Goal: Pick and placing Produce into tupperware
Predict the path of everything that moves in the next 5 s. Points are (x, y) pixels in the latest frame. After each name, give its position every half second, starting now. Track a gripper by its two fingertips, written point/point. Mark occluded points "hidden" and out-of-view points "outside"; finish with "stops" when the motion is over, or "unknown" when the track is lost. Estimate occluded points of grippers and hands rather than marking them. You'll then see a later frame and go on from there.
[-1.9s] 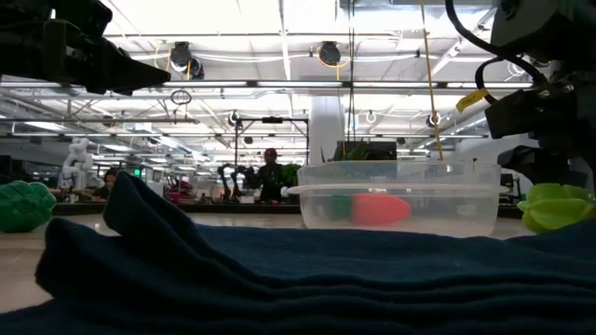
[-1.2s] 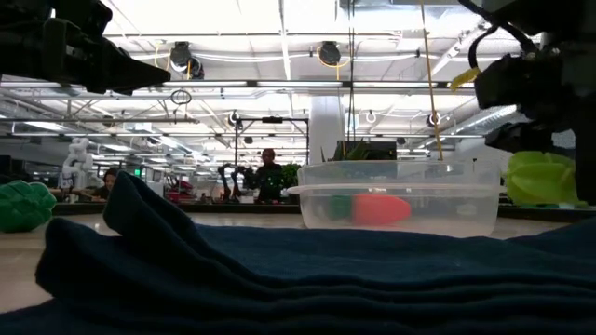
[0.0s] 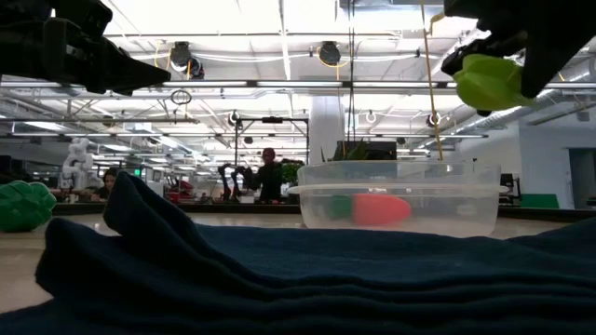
light green toy starfruit: (494, 83) (436, 63) (393, 83) (398, 126) (397, 151) (396, 176) (394, 192) (396, 198) (404, 200) stops
robot's right gripper: (515, 97)/(482, 110) (451, 75)/(426, 89) (407, 94)/(388, 104) (416, 138)/(393, 147) (421, 186)/(397, 188) (418, 186)/(395, 188) (421, 213)/(398, 211) (423, 214)/(397, 212) (424, 185)/(394, 189) (404, 141)/(385, 145) (401, 144)/(392, 146)

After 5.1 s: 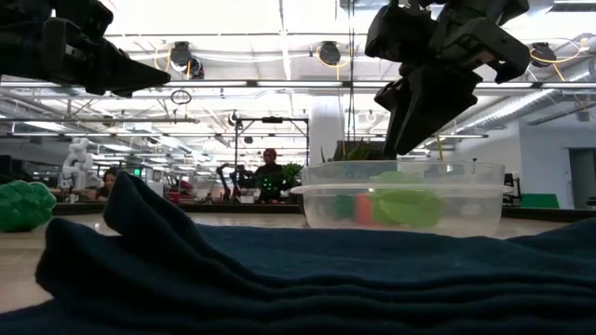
robot's left gripper: (171, 77)/(169, 76) (171, 77)/(169, 76) (171, 72)/(171, 72) (171, 72)/(170, 72) (171, 75)/(170, 74) (171, 77)/(169, 76) (169, 81)/(168, 81) (170, 82)/(169, 81) (159, 79)/(156, 78) (121, 74)/(116, 72) (113, 38)/(109, 35)
robot's right gripper: (401, 145)/(393, 146) (397, 128)/(396, 128) (416, 63)/(415, 63) (447, 62)/(447, 62) (460, 56)/(460, 56) (462, 60)/(462, 60) (469, 67)/(469, 67) (476, 65)/(476, 65) (478, 57)/(478, 57) (478, 60)/(478, 60) (476, 67)/(476, 67)

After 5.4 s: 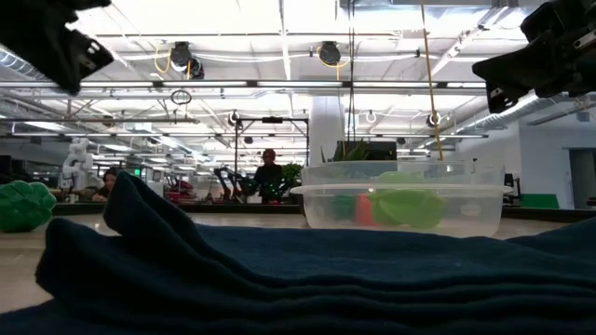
dark green toy artichoke: (24, 207) (24, 207) (24, 207) (24, 207) (24, 207) (24, 207) (24, 207) (24, 207) (27, 206) (24, 190) (41, 159)
robot's left gripper: (80, 92)/(76, 90) (69, 132)/(64, 130) (76, 138)/(50, 126) (102, 142)/(35, 129) (78, 170)/outside (67, 197)/outside (69, 217)/outside (78, 216)/outside (54, 224)/outside (56, 212)/outside (70, 176)/(20, 185)

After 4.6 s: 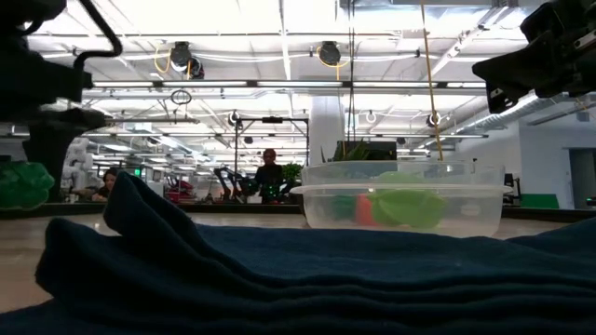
dark green toy artichoke: (23, 186) (46, 153) (103, 94) (146, 84) (213, 70) (283, 70) (345, 86) (367, 108) (359, 134) (355, 141) (359, 133)
robot's left gripper: (52, 204)/outside (76, 171)/(27, 178) (126, 116)/(91, 116) (167, 102)/(146, 99) (240, 68)/(229, 47) (304, 88)/(294, 73) (374, 110)/(364, 100) (394, 101)/(383, 82) (377, 154)/(368, 143) (369, 163)/(369, 150) (375, 144)/(380, 130)

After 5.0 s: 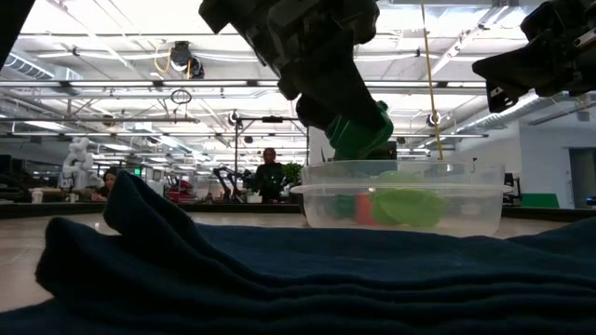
dark green toy artichoke: (359, 133) (358, 161) (349, 173) (351, 176) (353, 180) (353, 181) (353, 195) stops
robot's left gripper: (375, 144)/(380, 130) (373, 169)/(382, 158) (365, 182)/(365, 176) (370, 188)/(361, 185) (372, 190)/(361, 190) (371, 191)/(361, 190) (372, 191)/(360, 190) (382, 165)/(369, 161) (327, 65)/(324, 63) (305, 22)/(305, 22) outside

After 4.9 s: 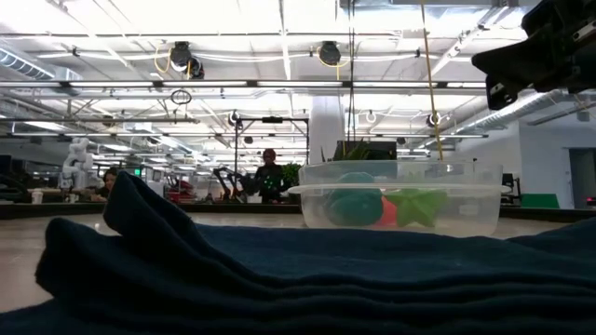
robot's left gripper: outside outside outside (145, 26)/(145, 26) (146, 34)/(146, 34) (144, 44)/(144, 44) stops
robot's right gripper: (476, 59)/(476, 59) (476, 52)/(476, 52) (476, 46)/(476, 46) (477, 48)/(477, 48) (477, 49)/(477, 49) stops

